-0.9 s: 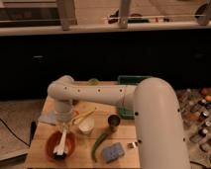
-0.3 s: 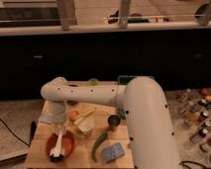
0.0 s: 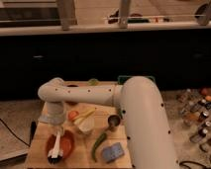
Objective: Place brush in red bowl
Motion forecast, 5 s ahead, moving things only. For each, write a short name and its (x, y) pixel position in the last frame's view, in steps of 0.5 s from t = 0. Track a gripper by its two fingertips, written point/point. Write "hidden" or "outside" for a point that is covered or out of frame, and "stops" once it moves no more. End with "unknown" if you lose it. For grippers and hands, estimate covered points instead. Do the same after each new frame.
robot's right gripper: (66, 138)/(50, 139) (71, 138)/(45, 140) stops

